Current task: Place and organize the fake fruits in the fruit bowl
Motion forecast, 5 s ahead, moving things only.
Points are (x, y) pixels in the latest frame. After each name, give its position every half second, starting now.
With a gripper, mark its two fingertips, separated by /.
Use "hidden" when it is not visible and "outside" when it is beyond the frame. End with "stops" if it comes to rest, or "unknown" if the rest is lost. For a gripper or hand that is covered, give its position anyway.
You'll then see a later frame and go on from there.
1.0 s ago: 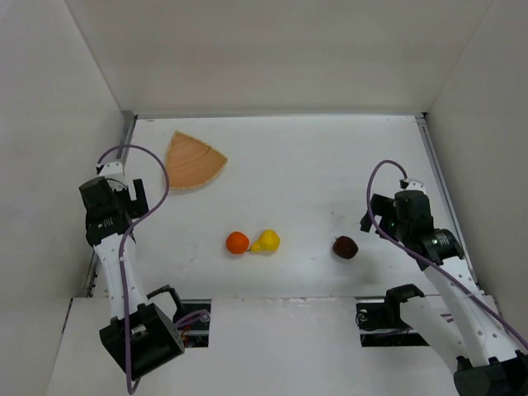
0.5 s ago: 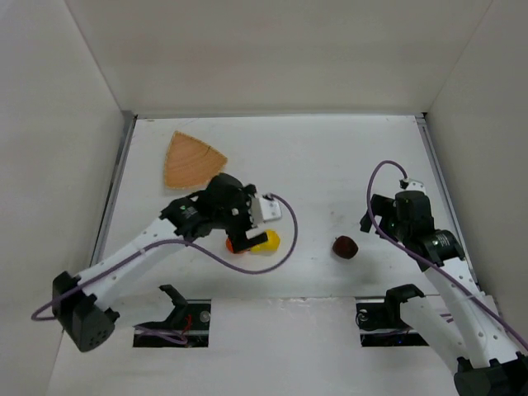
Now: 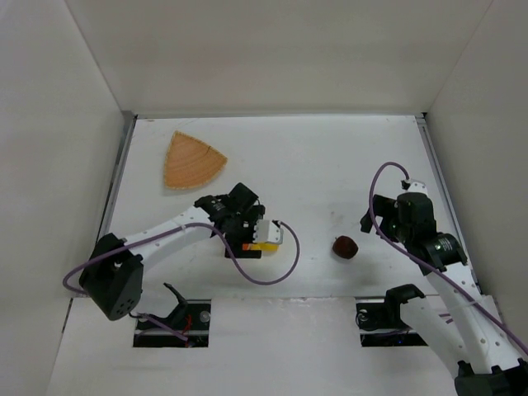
orange fake fruit: (237, 243) hidden hidden (193, 157) (192, 167) (192, 155) (189, 168) stops
yellow fake pear: (266, 242) (266, 242) (266, 242) (266, 242) (266, 242) (265, 241) (258, 236) (192, 159) (188, 152) stops
dark red fake apple: (345, 247) (345, 247) (345, 247) (345, 247) (345, 247) (345, 247) (345, 247) (345, 247) (344, 246) (336, 241) (243, 168)
robot's left gripper: (246, 224)/(243, 254) (234, 219)/(234, 236) (189, 139)/(201, 151) (183, 133)/(205, 146) (255, 169)/(262, 200) (269, 225)/(273, 252) (263, 229)/(268, 243) (189, 138)/(204, 147) (178, 137)/(192, 143) (162, 140)/(188, 149) (103, 143)/(136, 140)
robot's right gripper: (363, 220)/(392, 227) (363, 220)/(391, 227) (358, 221)/(387, 229) (357, 220)/(385, 228) (348, 223)/(376, 229) (345, 226)/(371, 235) (339, 232)/(365, 242) (333, 241)/(360, 251) (330, 236)/(357, 245) (327, 236)/(348, 241) (228, 156)/(247, 155)

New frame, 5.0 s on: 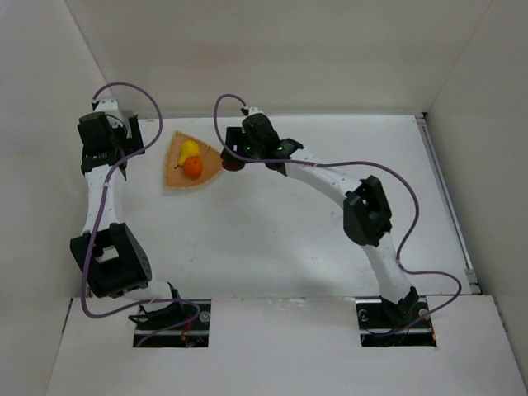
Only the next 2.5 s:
dark red fake apple: (233, 160) (211, 161) (205, 169) (208, 164) (207, 160) (207, 159)
robot's left gripper: (103, 147)/(136, 143) (117, 178)/(147, 171) (120, 180)/(149, 173) (102, 182)/(133, 171) (93, 178)/(125, 166) (99, 170)/(131, 160)
robot's right gripper: (224, 156)/(243, 155) (202, 149)/(219, 149) (194, 154)/(215, 155) (248, 130)/(270, 130) (394, 190)/(415, 208) (381, 200)/(403, 216)

